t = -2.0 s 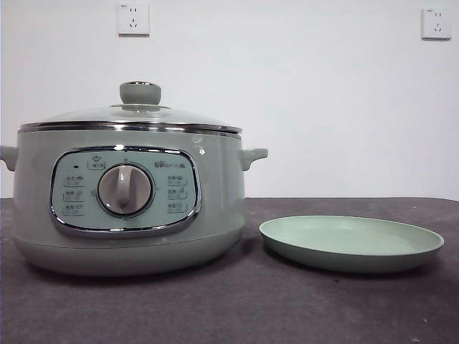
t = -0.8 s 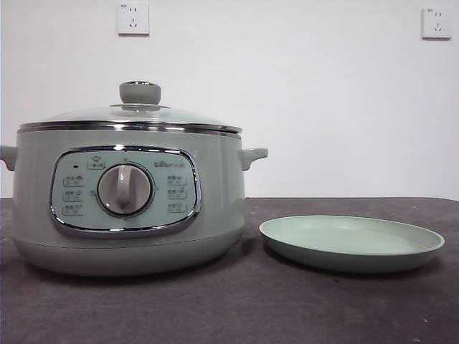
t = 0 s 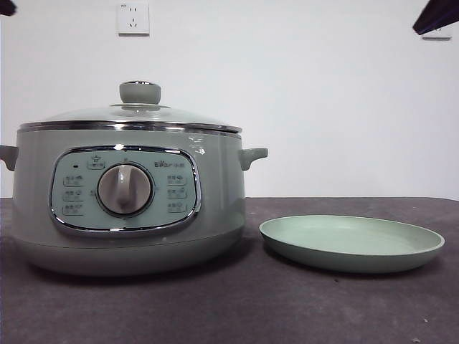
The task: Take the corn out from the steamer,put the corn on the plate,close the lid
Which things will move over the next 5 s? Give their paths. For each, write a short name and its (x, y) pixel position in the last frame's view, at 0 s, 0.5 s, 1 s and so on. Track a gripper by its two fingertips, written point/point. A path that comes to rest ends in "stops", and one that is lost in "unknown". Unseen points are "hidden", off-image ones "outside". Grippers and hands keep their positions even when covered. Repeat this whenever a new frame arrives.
glass lid with knob: (131, 113) (131, 113) (131, 113) (131, 113) (131, 113) (126, 99) (104, 37) hidden hidden hidden (75, 1)
yellow corn cob: hidden hidden hidden hidden hidden hidden hidden hidden hidden (219, 61) (283, 100)
left gripper: (11, 14)/(15, 9) (37, 35)/(57, 10) (83, 48)/(125, 18) (119, 90)/(163, 77) (121, 102)/(161, 97) (118, 86)/(155, 82) (93, 19)/(129, 13) outside outside outside outside
right gripper: (414, 28)/(419, 34) (393, 38)/(417, 63) (374, 21)/(423, 72) (374, 21)/(423, 72) (373, 20)/(422, 71) (357, 15)/(404, 67) (274, 14)/(321, 67) (163, 84)/(220, 115) (115, 171)/(169, 176) (180, 96)/(217, 92) (269, 109)/(297, 99)

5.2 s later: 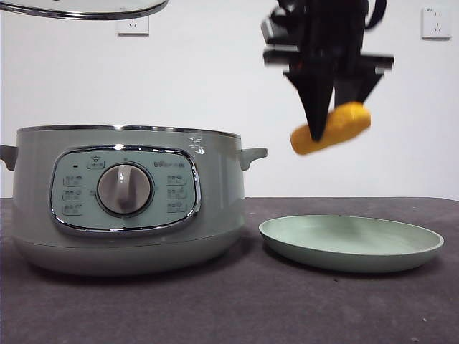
glass lid with knob: (75, 1) (80, 3) (79, 2) (94, 33) (116, 82) (129, 109) (131, 112) stops
yellow corn cob: (331, 128) (350, 227) (363, 232) stops
left gripper: outside outside outside outside (108, 59)/(147, 58) (122, 95)/(161, 92) (122, 103)/(161, 98) (119, 97)/(161, 90) (110, 55)/(161, 38) outside (16, 52)/(20, 46)
right gripper: (316, 140)/(343, 129) (335, 239)/(360, 227) (343, 240)/(378, 230) (331, 179)/(391, 176) (342, 97)/(402, 102) (355, 66)/(417, 73) (357, 66)/(420, 73) (357, 65)/(419, 72) (360, 57)/(414, 64) (396, 39)/(411, 44) (434, 43)/(438, 49)

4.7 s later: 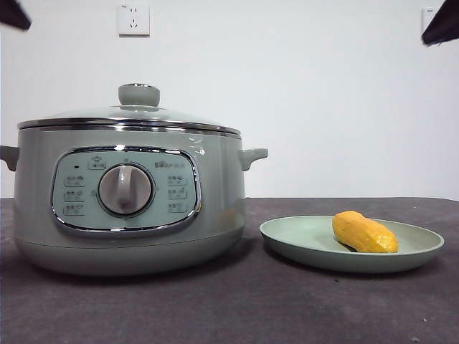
left gripper: (26, 29)/(30, 24) (8, 71)/(12, 64) (1, 67)/(4, 61) outside outside outside outside outside outside outside outside
right gripper: (423, 39)/(427, 44) (443, 46)/(448, 53) (450, 61)/(454, 68) (454, 67)/(458, 74) (455, 67)/(458, 74) (455, 67)/(458, 75) (455, 67)/(458, 75) (455, 67)/(458, 75) outside outside outside

